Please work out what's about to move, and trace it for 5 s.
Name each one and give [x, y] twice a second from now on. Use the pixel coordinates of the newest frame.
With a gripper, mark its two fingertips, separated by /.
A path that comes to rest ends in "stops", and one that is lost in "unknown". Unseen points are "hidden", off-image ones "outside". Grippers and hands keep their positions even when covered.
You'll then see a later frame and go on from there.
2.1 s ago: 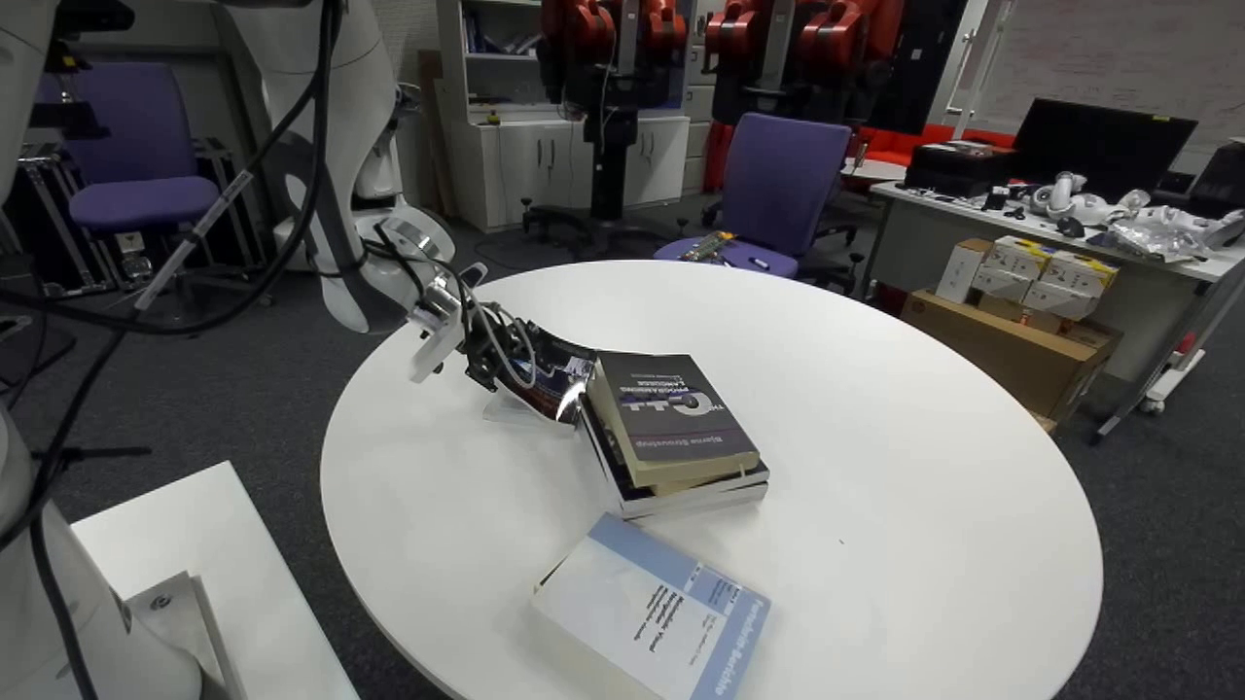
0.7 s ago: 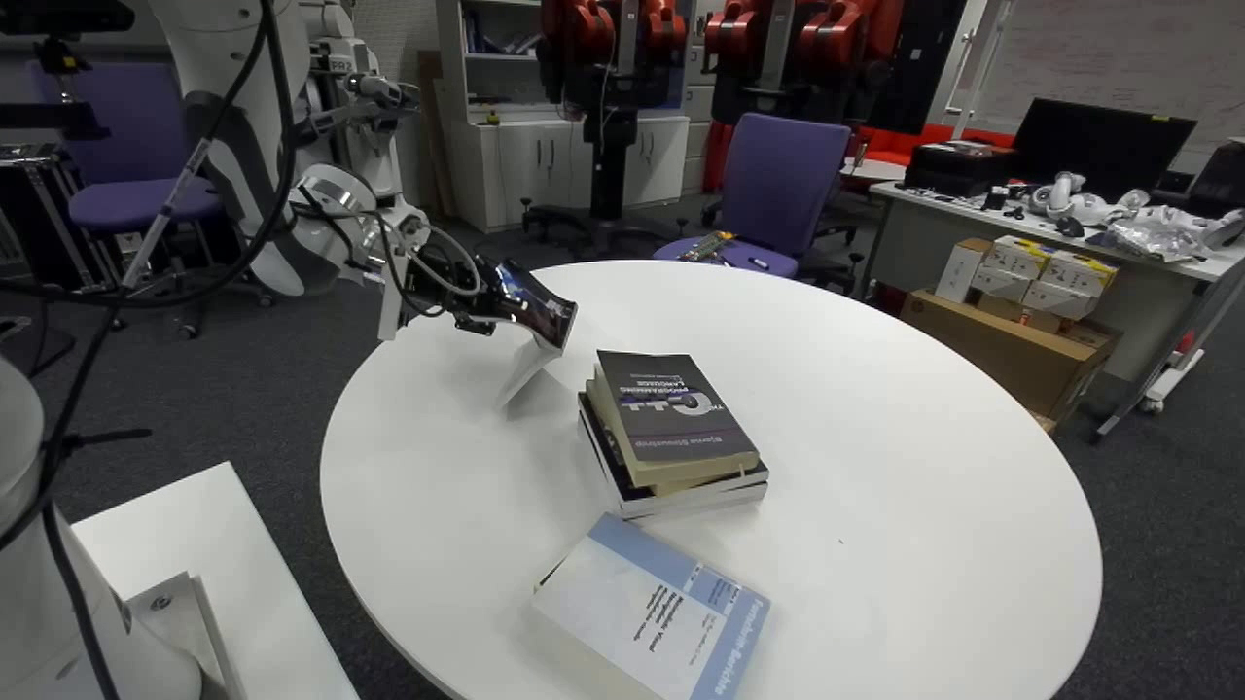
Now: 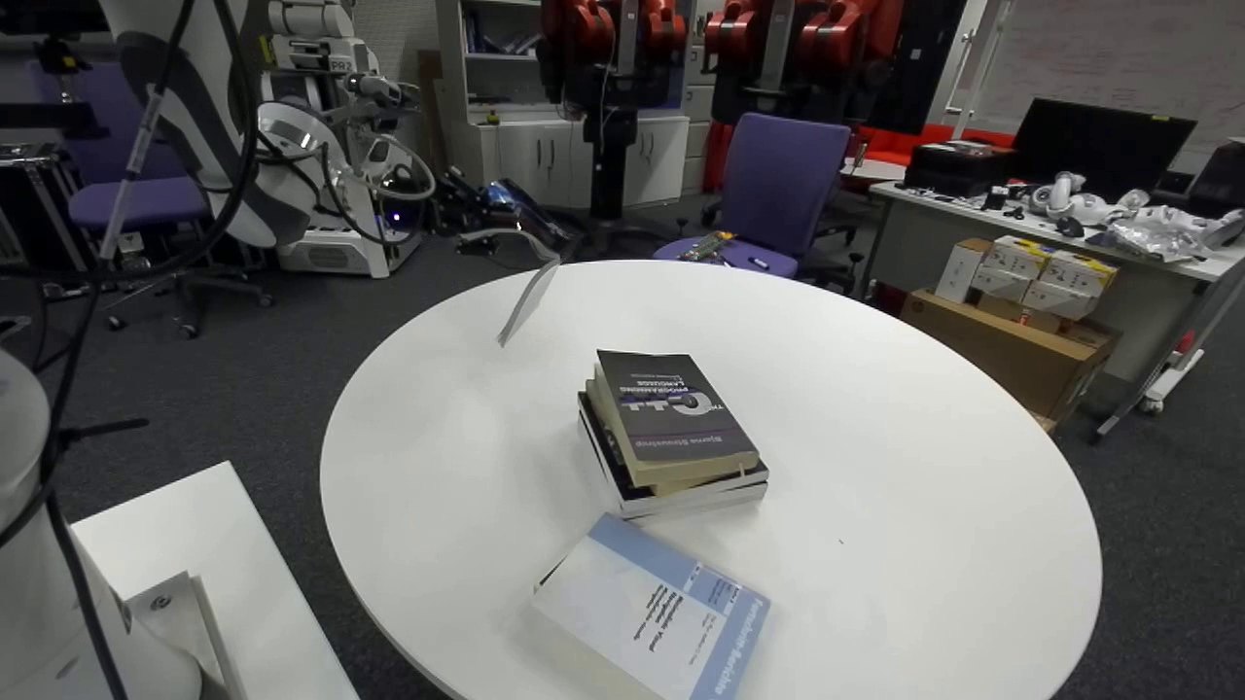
glossy black book with orange title: [521, 247] [544, 240] [582, 294] [603, 339] [626, 369] [628, 365] [629, 361] [630, 357] [631, 345] [637, 332] [660, 341]
gripper: [521, 215]/[521, 222] [545, 199]/[546, 207] [579, 260]/[577, 266] [609, 311]/[603, 316] [641, 342]/[634, 346] [703, 316]/[696, 323] [685, 318]/[678, 323] [649, 344]/[641, 347] [586, 393]/[579, 393] [623, 349]/[616, 348] [683, 339]/[675, 341]

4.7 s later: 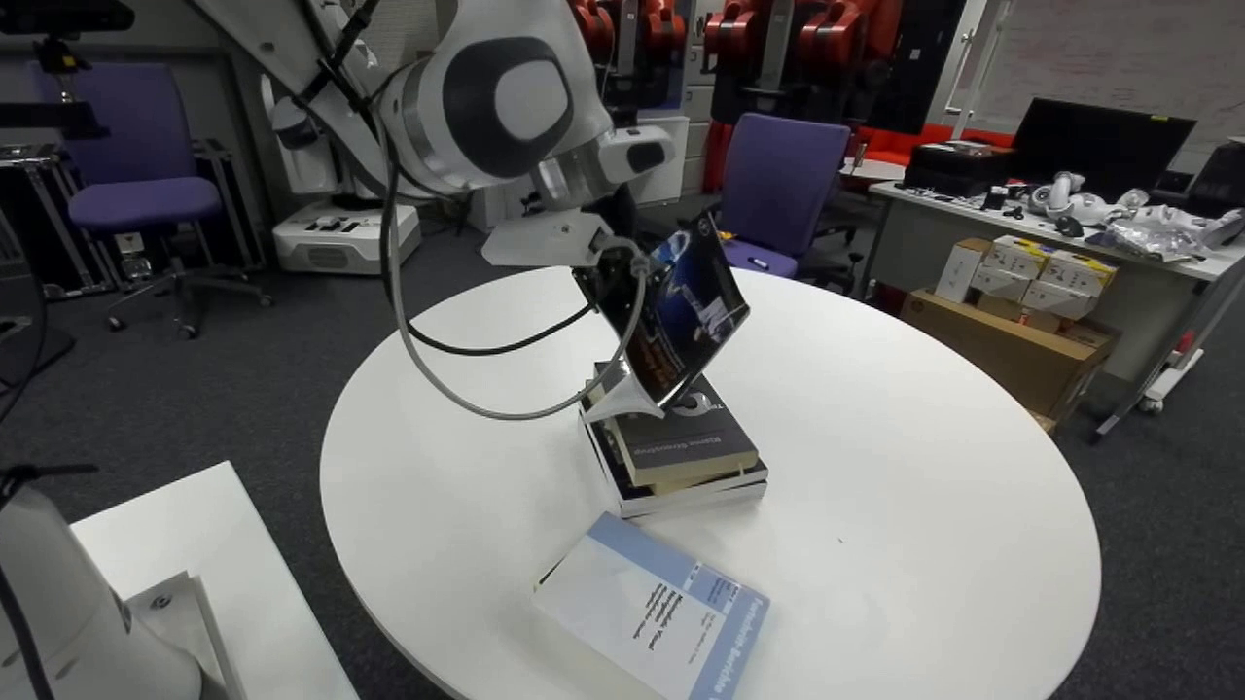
glossy black book with orange title: [661, 319] [660, 352] [659, 386] [661, 411] [677, 403] [685, 412] [691, 416] [689, 405] [683, 399] stops
gripper: [651, 338]/[644, 337] [674, 351]/[666, 353] [661, 388]/[653, 391] [679, 394]/[670, 397] [698, 376]/[691, 381] [701, 399]/[693, 404] [692, 426]/[686, 431] [691, 396]/[686, 402] [682, 393]/[677, 400] [679, 410]/[674, 417] [687, 407]/[657, 439]

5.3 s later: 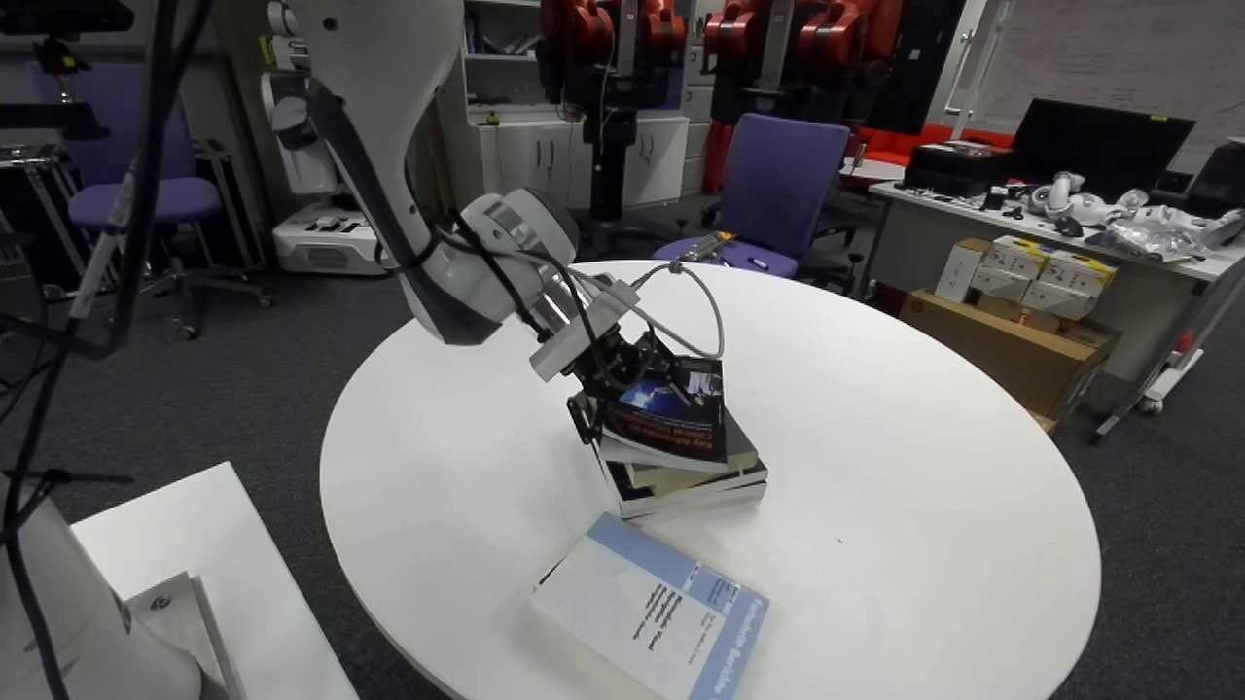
gripper: [686, 406]/[639, 447] [669, 427]/[608, 453] [653, 423]/[589, 427] [604, 403]/[543, 396] [541, 372]/[480, 364] [508, 405]/[445, 392] [506, 406]/[444, 394] [545, 417]/[487, 400] [575, 428]/[519, 406] [608, 436]/[554, 409] [620, 443]/[566, 413]

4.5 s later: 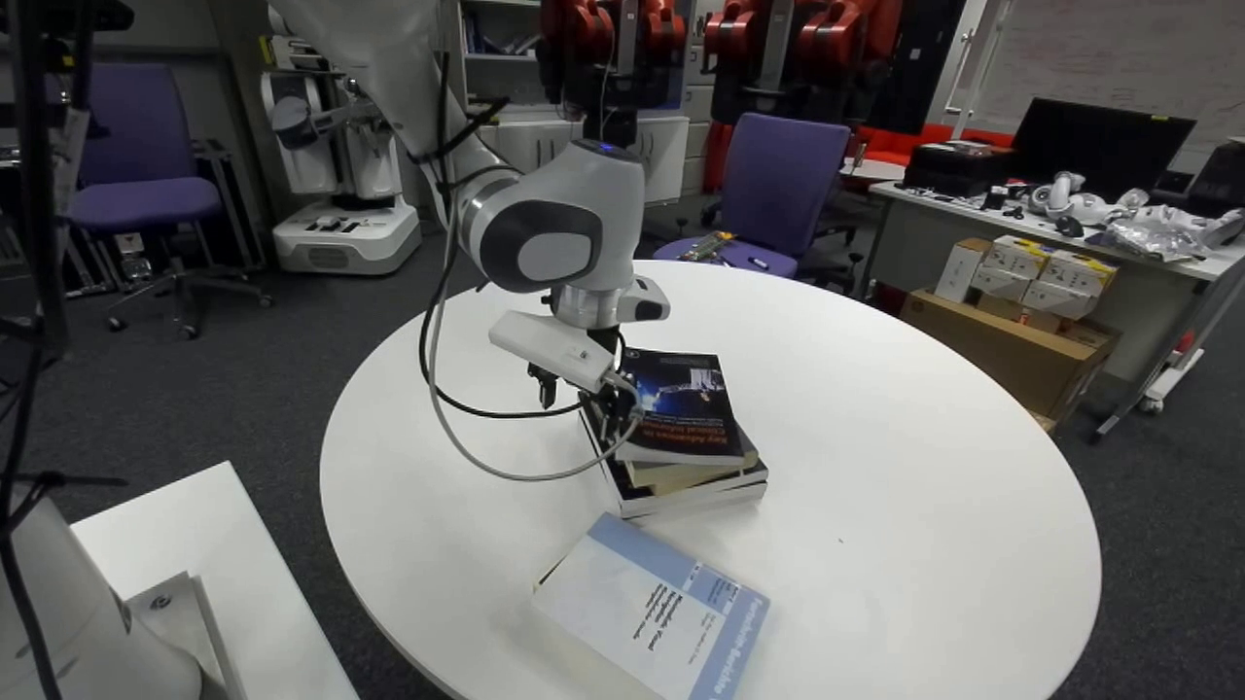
gripper: [606, 435]/[552, 408] [620, 442]/[566, 413] [609, 439]/[556, 409] [628, 346]/[577, 318] [770, 283]/[720, 251] [838, 334]/[805, 293] [835, 351]/[807, 309] [838, 364]/[810, 324] [809, 396]/[782, 359] [767, 435]/[741, 399] [752, 429]/[722, 400]

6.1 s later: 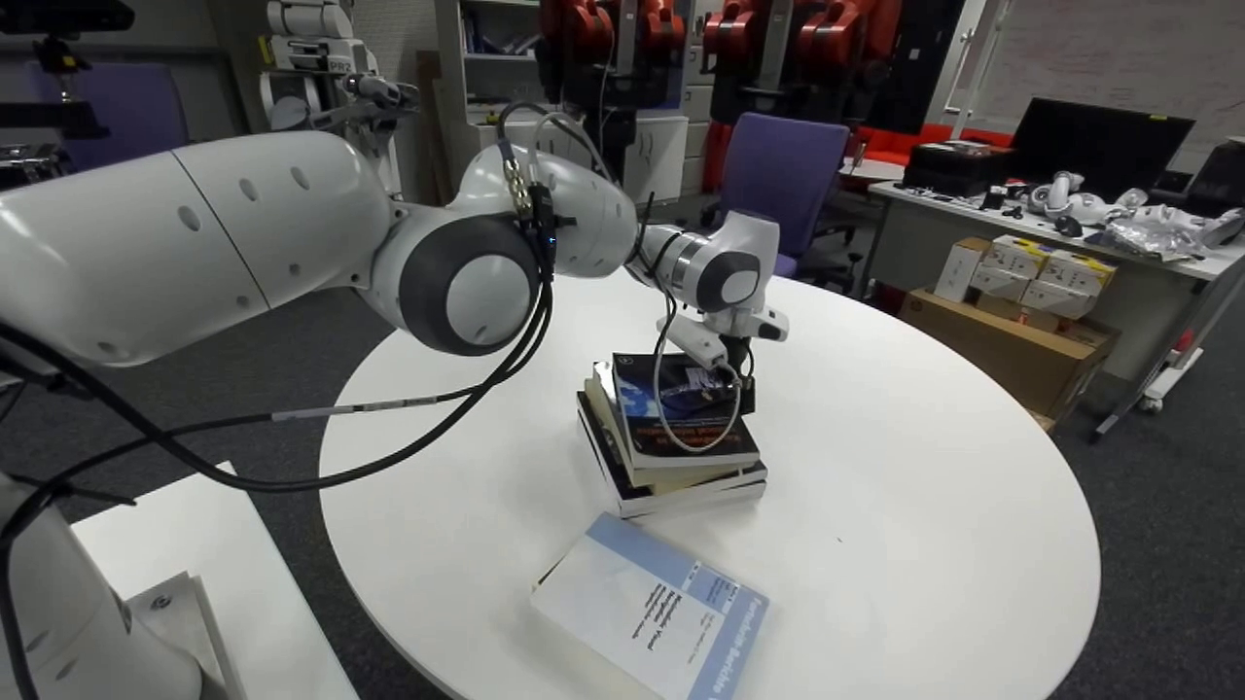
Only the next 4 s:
glossy black book with orange title: [683, 410] [678, 412] [677, 412] [677, 412] [668, 415] [659, 418] stops
thick dark grey book: [671, 418] [670, 421] [669, 422] [669, 422] [661, 427] [651, 432] stops
black book with white page edges: [669, 445] [668, 445] [667, 445] [667, 445] [659, 449] [649, 453] stops
gripper: [728, 425]/[698, 399] [705, 424]/[673, 400] [721, 419]/[691, 394] [746, 427]/[717, 400] [723, 439]/[695, 409] [711, 442]/[682, 412] [716, 446]/[688, 415] [721, 385]/[691, 358] [688, 317]/[653, 295]

